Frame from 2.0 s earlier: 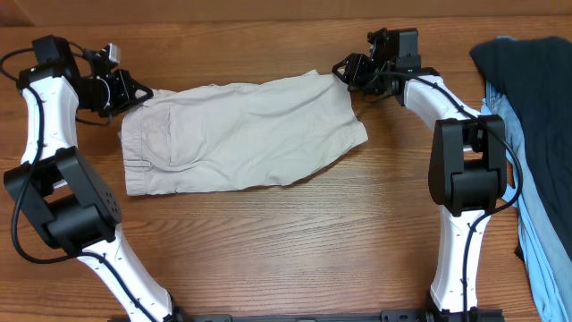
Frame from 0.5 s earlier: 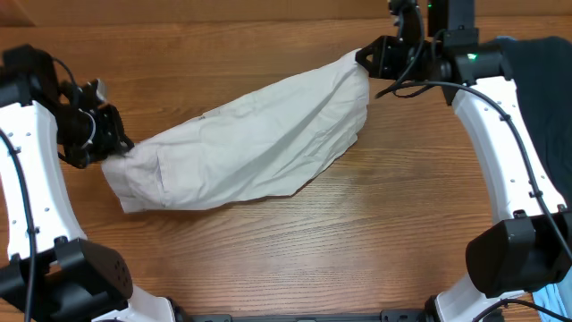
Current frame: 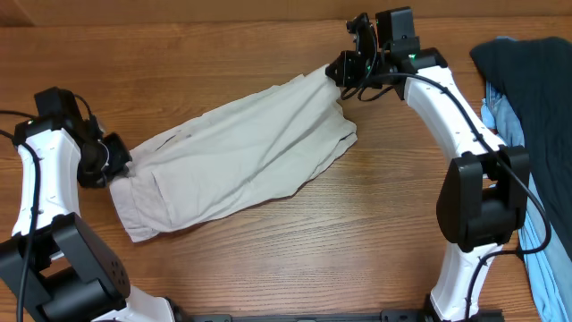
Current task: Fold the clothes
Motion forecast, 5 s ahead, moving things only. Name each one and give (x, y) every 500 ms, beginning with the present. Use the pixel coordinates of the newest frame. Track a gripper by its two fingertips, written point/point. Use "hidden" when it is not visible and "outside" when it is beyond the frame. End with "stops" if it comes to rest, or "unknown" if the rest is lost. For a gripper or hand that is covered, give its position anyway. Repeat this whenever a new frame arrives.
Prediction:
beige shorts: (236, 157) (229, 156) (225, 156) (223, 157) (223, 157) (223, 157) (223, 157) (225, 160) (233, 159) (237, 159) (240, 158)
robot's left gripper: (123, 172)/(125, 171) (97, 170)/(99, 168) (57, 178)/(93, 158) (120, 161)/(141, 147) (155, 142)/(184, 134) (153, 141)/(183, 133) (153, 142)/(183, 133) (152, 141)/(183, 132) (150, 141)/(184, 132) stops
robot's right gripper: (329, 70)/(329, 70) (303, 63)/(303, 63) (308, 70)/(340, 74) (302, 112)/(307, 112) (325, 122)/(347, 126) (319, 122)/(340, 129) (317, 123)/(328, 127) (337, 121)/(337, 121) (356, 148)/(370, 153) (307, 75)/(324, 73) (299, 84)/(314, 82)

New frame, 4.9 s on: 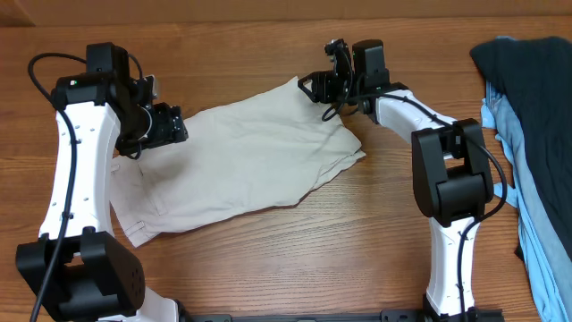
beige shorts: (237, 159) (253, 152) (269, 146) (273, 145) (279, 144) (279, 144) (281, 143) (286, 140) (281, 144) (277, 147) (278, 148)
robot's left gripper: (152, 145)/(187, 135) (154, 145)/(189, 136) (153, 143)/(189, 133) (153, 142)/(189, 132) (148, 149)/(186, 139) (141, 179)/(170, 151) (166, 181)/(194, 161) (181, 148)/(202, 141) (185, 163)/(189, 160) (155, 169)/(171, 156) (146, 177)/(170, 161)
robot's right gripper: (300, 84)/(314, 82) (287, 100)/(293, 98) (325, 71)/(325, 71) (340, 64)/(340, 64) (350, 78)/(377, 85) (258, 135)/(265, 134) (274, 155)/(280, 156) (277, 160)/(284, 160) (273, 159)/(280, 160) (221, 163)/(225, 162) (226, 179)/(229, 178)

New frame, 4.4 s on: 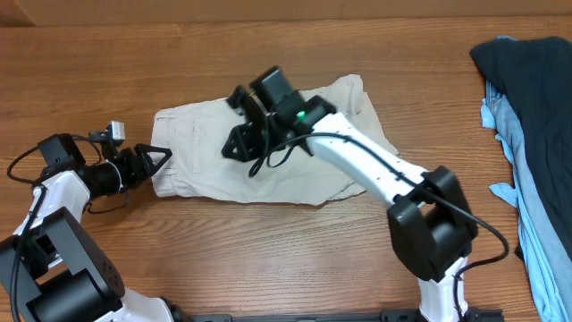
beige shorts: (277, 147) (278, 148) (279, 149) (280, 150) (282, 154) (284, 157) (285, 160) (260, 164) (242, 166) stops
robot's left gripper: (160, 162)/(171, 152) (139, 179)/(164, 161) (174, 150)/(191, 143) (184, 167)/(185, 166) (152, 143)/(154, 143) (193, 127)/(195, 127) (240, 122)/(242, 121) (211, 128)/(213, 127) (133, 117)/(136, 117) (259, 138)/(266, 138) (170, 115)/(218, 105)
robot's right gripper: (225, 155)/(228, 154) (225, 177)/(228, 177) (228, 181)/(231, 180) (231, 184)/(233, 184) (271, 129)/(273, 129) (363, 110)/(365, 111) (378, 121)/(380, 122) (362, 158)/(363, 159) (361, 160)/(362, 161) (361, 163)/(362, 164) (361, 166)/(362, 167)

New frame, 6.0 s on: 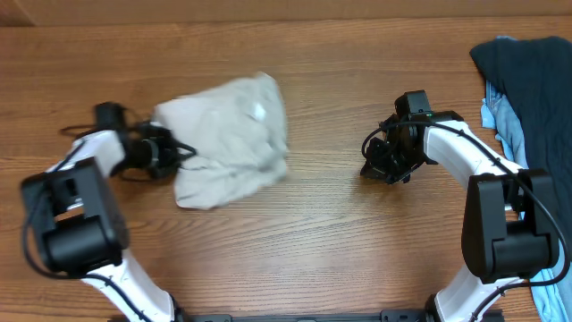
beige shorts: (226, 140) (117, 135) (78, 136) (80, 127) stops
robot's left gripper: (193, 154)/(194, 153) (95, 165)/(95, 163) (63, 176)/(51, 150) (77, 157)/(51, 126) (167, 173)/(216, 179) (161, 171)/(211, 174) (174, 176)/(220, 177) (179, 183)/(223, 183) (179, 183)/(223, 183) (157, 198)/(205, 198) (156, 202)/(204, 201)
robot's right gripper: (362, 174)/(364, 175) (364, 184)/(366, 185) (365, 187)/(367, 188) (362, 186)/(369, 189) (383, 124)/(397, 122) (419, 171)/(473, 165) (424, 192)/(478, 185) (387, 218)/(429, 211) (384, 222)/(424, 216) stops

